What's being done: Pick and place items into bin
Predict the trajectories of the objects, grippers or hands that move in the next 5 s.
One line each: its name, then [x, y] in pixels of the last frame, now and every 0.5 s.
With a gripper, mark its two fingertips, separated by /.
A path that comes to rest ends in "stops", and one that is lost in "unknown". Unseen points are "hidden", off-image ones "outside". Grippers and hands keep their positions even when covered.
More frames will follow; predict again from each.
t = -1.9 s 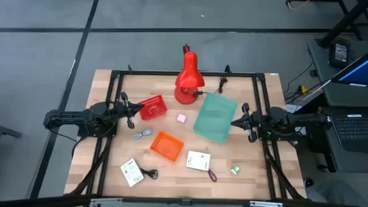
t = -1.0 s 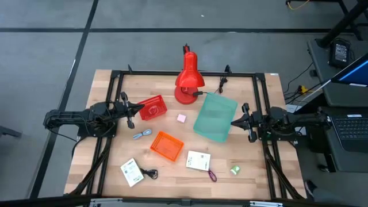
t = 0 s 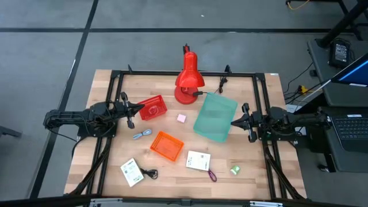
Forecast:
robot's left gripper: [145, 106]/[145, 106] [145, 106]/[145, 106] [145, 106]/[145, 106] [145, 106]/[145, 106] [145, 106]/[145, 106] [145, 106]/[145, 106] [145, 106]/[145, 106] [146, 113]/[146, 113] [145, 110]/[145, 110] [147, 110]/[147, 110] [154, 110]/[154, 110]
robot's right gripper: [231, 123]/[231, 123] [231, 123]/[231, 123] [231, 123]/[231, 123] [231, 123]/[231, 123] [231, 123]/[231, 123] [231, 123]/[231, 123] [231, 123]/[231, 123] [231, 123]/[231, 123] [231, 120]/[231, 120] [231, 116]/[231, 116] [227, 116]/[227, 116]

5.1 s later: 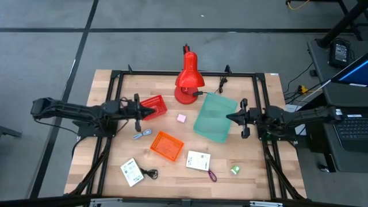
robot's left gripper: [156, 111]/[156, 111] [162, 112]/[162, 112] [162, 113]/[162, 113] [167, 113]/[167, 113] [175, 114]/[175, 115] [177, 108]/[177, 116] [177, 107]/[177, 115] [183, 108]/[183, 116] [187, 113]/[186, 120] [183, 110]/[183, 117] [183, 108]/[182, 115]
robot's right gripper: [226, 116]/[226, 116] [218, 118]/[218, 118] [210, 119]/[210, 119] stops

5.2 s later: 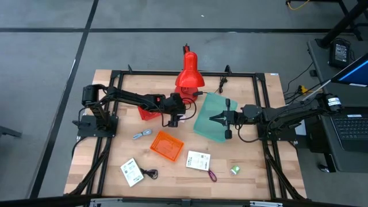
robot's left gripper: [183, 108]/[182, 116] [183, 108]/[182, 118] [182, 108]/[183, 118] [183, 106]/[184, 116] [183, 106]/[184, 116] [183, 108]/[184, 117] [182, 111]/[182, 121] [182, 113]/[181, 123] stops

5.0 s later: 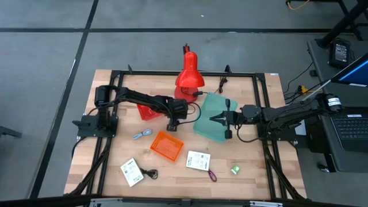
pink cube: hidden hidden hidden [171, 110] [168, 107] [166, 105] [164, 104] [161, 103] [157, 100] hidden hidden
robot's left gripper: [180, 116]/[179, 122] [179, 111]/[178, 117] [178, 110]/[177, 117] [174, 107]/[173, 114] [169, 103]/[169, 110] [166, 101]/[166, 109] [166, 100]/[166, 108] [161, 101]/[163, 108] [153, 98]/[156, 104] [153, 102]/[156, 108] [152, 104]/[155, 110]

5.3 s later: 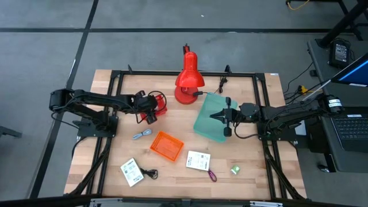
robot's left gripper: [152, 104]/[155, 110] [152, 104]/[155, 110] [151, 104]/[154, 110] [151, 105]/[154, 111] [151, 104]/[155, 111] [155, 102]/[156, 107] [157, 105]/[157, 106] [157, 110]/[157, 111] [158, 116]/[158, 116] [157, 120]/[157, 120] [155, 128]/[155, 128]

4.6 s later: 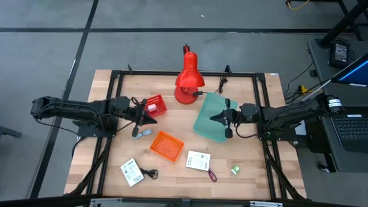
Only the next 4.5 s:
robot's left gripper: [157, 123]/[157, 123] [155, 128]/[155, 128] [156, 132]/[156, 132] [146, 129]/[146, 129] [145, 128]/[146, 130] [138, 129]/[141, 134] [140, 130]/[142, 135] [139, 132]/[141, 137] stops

